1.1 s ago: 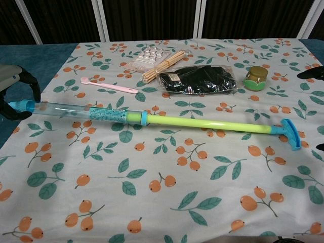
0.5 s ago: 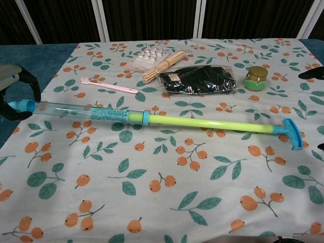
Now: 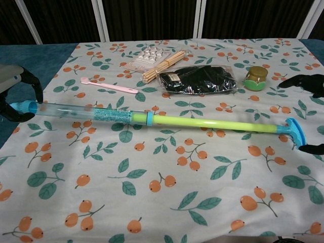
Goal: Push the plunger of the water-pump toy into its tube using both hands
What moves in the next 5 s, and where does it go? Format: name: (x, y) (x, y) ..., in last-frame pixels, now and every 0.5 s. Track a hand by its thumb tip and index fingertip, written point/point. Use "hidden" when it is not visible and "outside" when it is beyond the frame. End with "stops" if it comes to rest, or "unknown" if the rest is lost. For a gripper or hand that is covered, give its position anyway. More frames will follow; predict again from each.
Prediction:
blue and green water-pump toy: (158, 119) (159, 119) (160, 118) (159, 119) (157, 118) (154, 117) (151, 116) (149, 115) (150, 115) (154, 118) (159, 123)
left robot hand: (34, 115)/(40, 102) (34, 114)/(41, 102) (35, 113)/(42, 101) (34, 114)/(41, 101) (34, 113)/(41, 101) (34, 112)/(42, 100) (38, 113)/(46, 101) (48, 115)/(55, 102) (62, 116)/(69, 104) (74, 120)/(81, 108) (78, 125)/(86, 105)
right robot hand: (299, 148)/(279, 86) (270, 140)/(258, 109) (271, 135)/(265, 119) (272, 136)/(269, 123) (269, 134)/(268, 123) (262, 132)/(261, 121) (252, 130)/(250, 120) (237, 127)/(236, 116) (223, 125)/(221, 114) (216, 128)/(213, 116) (218, 129)/(214, 118)

